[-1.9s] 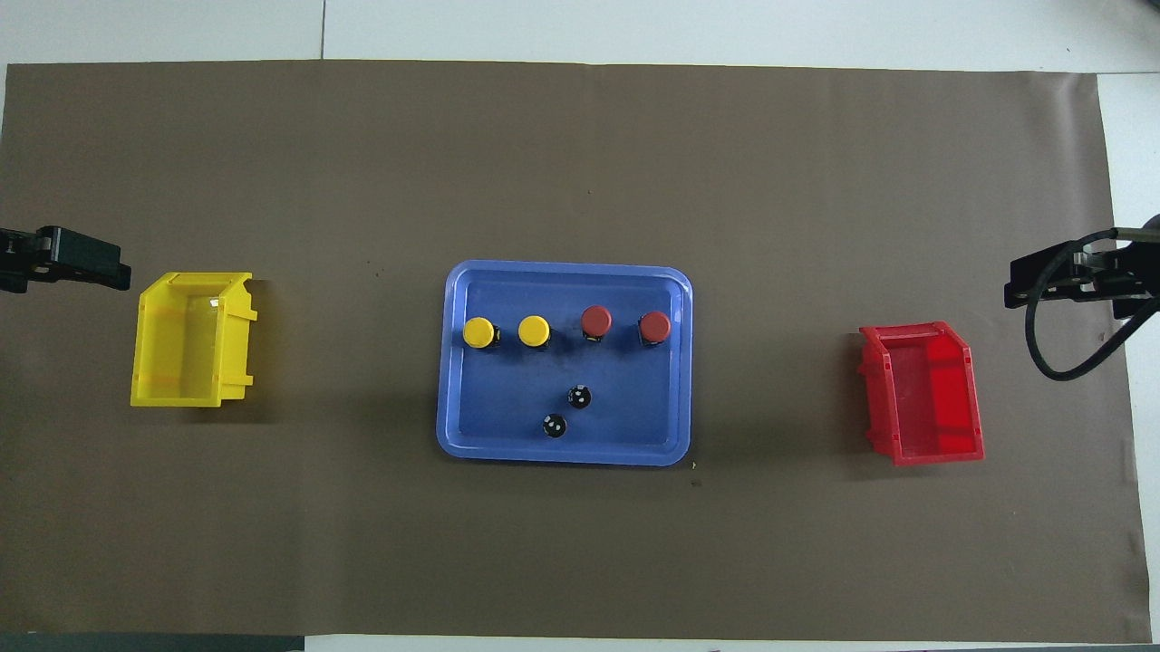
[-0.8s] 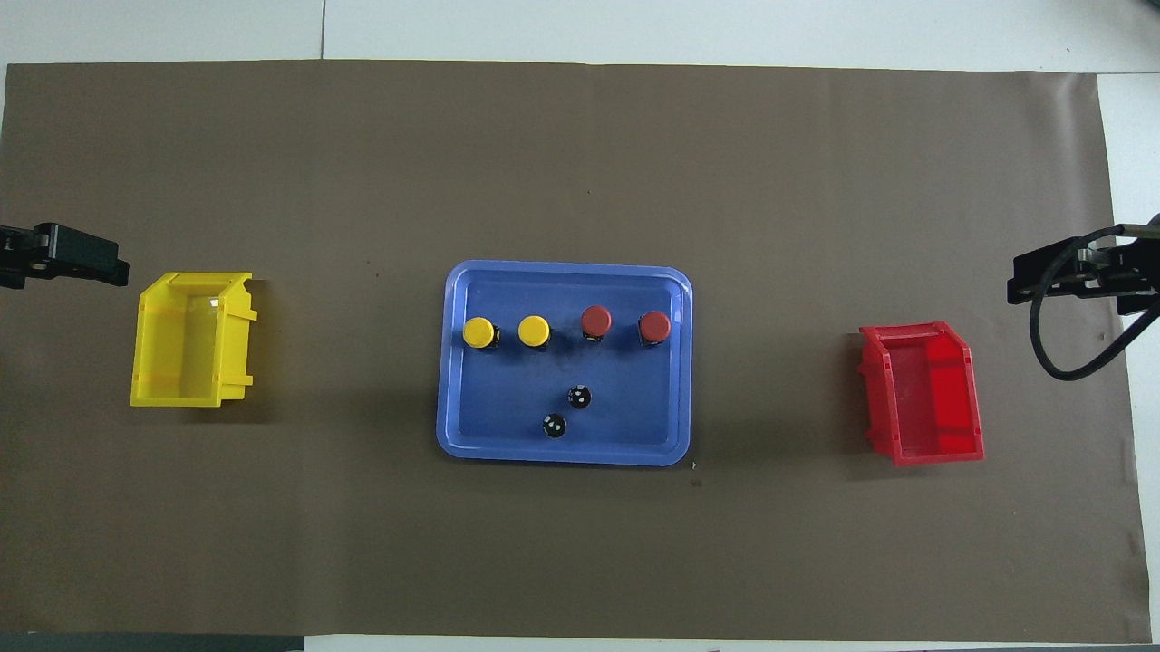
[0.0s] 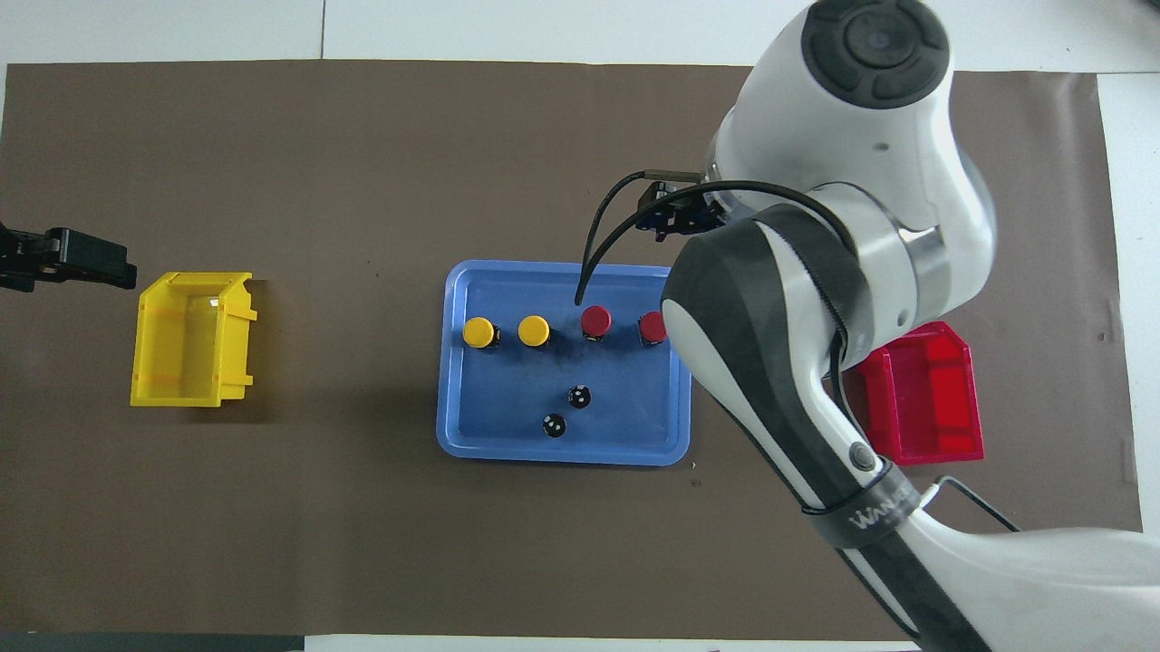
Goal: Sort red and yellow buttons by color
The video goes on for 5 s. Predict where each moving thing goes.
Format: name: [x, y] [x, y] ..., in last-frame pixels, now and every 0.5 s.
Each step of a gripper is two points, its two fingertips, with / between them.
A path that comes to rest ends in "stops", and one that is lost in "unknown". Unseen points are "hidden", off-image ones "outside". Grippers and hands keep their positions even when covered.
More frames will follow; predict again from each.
red button: [654, 328] [654, 328] [654, 328] hidden hidden hidden hidden hidden [962, 377] [966, 409] [944, 420]
robot's left gripper: [123, 276]/[26, 280] [123, 277]/[26, 281] [126, 280]/[30, 283] [134, 283]/[39, 286] [133, 283]/[38, 286] [134, 282]/[39, 286] [134, 282]/[39, 285] [356, 293]/[273, 300] [465, 312]/[398, 320] [491, 319]/[432, 327] [497, 321]/[442, 329]
robot's right gripper: [743, 243]/[661, 233] [713, 308]/[641, 302] [689, 317]/[631, 314] [681, 328]/[630, 327] [674, 334]/[630, 335] [674, 327]/[632, 328] [667, 321]/[638, 322] [781, 287]/[747, 288] [986, 370]/[953, 376] [990, 408]/[960, 412] [951, 411]/[922, 413]

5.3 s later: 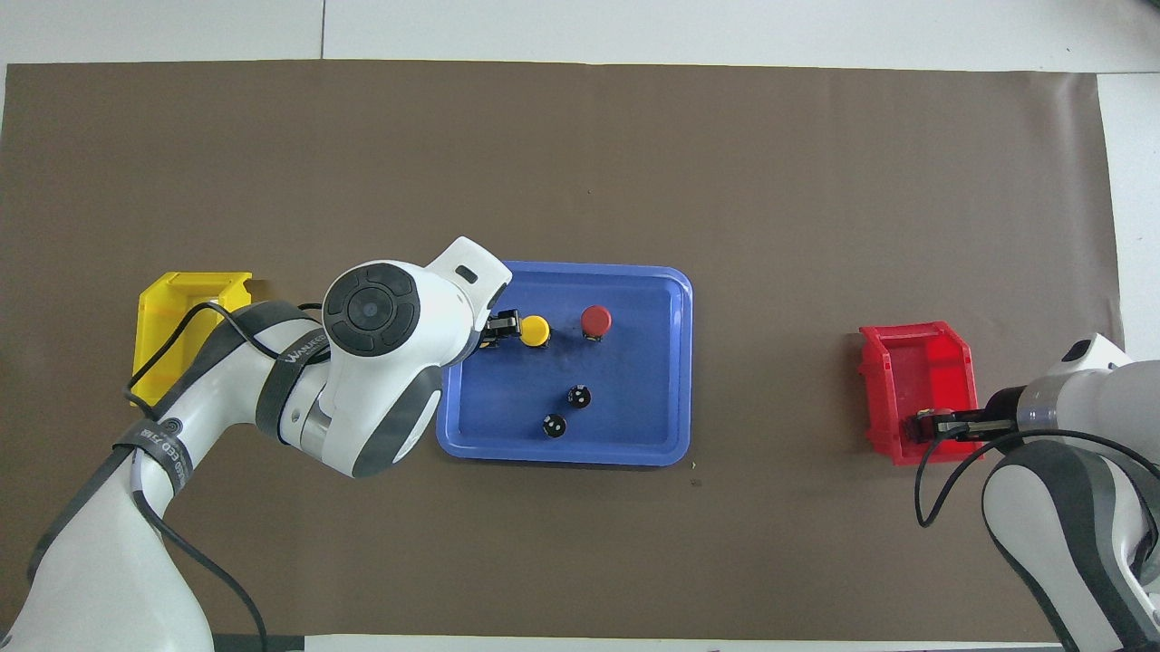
red button: [596, 322] [596, 322] [596, 322] [596, 322] hidden hidden hidden hidden hidden hidden [837, 292]
yellow button: [480, 333] [472, 327] [319, 315] [167, 302] [173, 325] [179, 347] [183, 362] stops
robot's left gripper: [500, 325]/[447, 333] [488, 319]/[459, 324] [329, 291]/[291, 296] [163, 293]/[127, 296] [181, 317]/[148, 321] [193, 339]/[162, 343] [186, 354]/[156, 357] [193, 357]/[160, 360] [181, 333]/[107, 337] [116, 314]/[25, 315] [257, 286]/[170, 292]
robot's right gripper: [953, 424]/[924, 426] [948, 430]/[919, 431] [956, 428]/[914, 430] [974, 365]/[918, 371] [761, 295]/[694, 297] [630, 302]/[566, 303] [621, 308]/[571, 308] [621, 314]/[575, 315] [616, 316]/[577, 316] [612, 310]/[586, 310] [789, 272]/[758, 273]

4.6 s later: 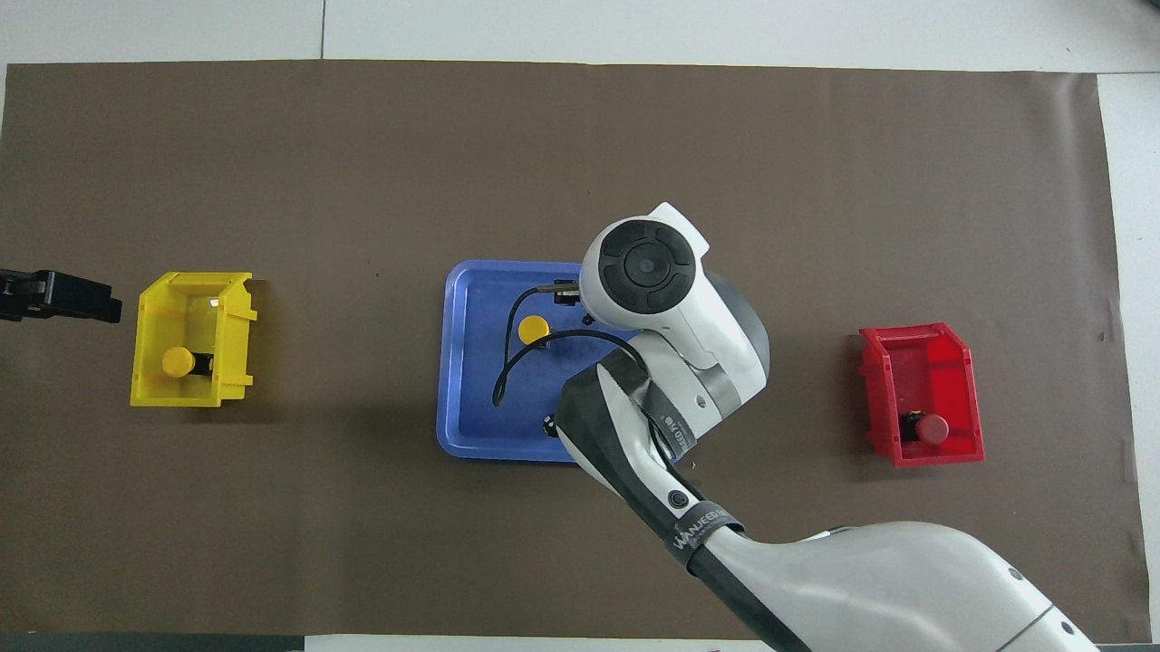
red button: hidden [842, 294] [931, 352] [939, 364] [924, 370] stops
yellow button: [533, 331] [533, 331] [533, 331] hidden hidden [396, 282] [268, 272] [164, 271] [168, 303] [184, 304] [188, 304]
robot's left gripper: [109, 310]/[16, 310] [341, 288]/[258, 297] [529, 303]/[458, 317] [564, 319]/[502, 332] [546, 318]/[518, 325] [388, 258]/[354, 266] [176, 238]/[143, 243] [171, 255]/[139, 258] [170, 291]/[139, 295] [189, 293]/[160, 300] [201, 287]/[155, 299]
robot's right gripper: [624, 296]/[597, 295] [865, 282]/[833, 284] [942, 337]/[913, 341] [952, 351]/[925, 355] [938, 358]/[912, 362] [928, 358]/[903, 362] [926, 363]/[899, 367] [943, 353]/[895, 360] [999, 319]/[926, 330] [1100, 294]/[1008, 298] outside/[1060, 316]

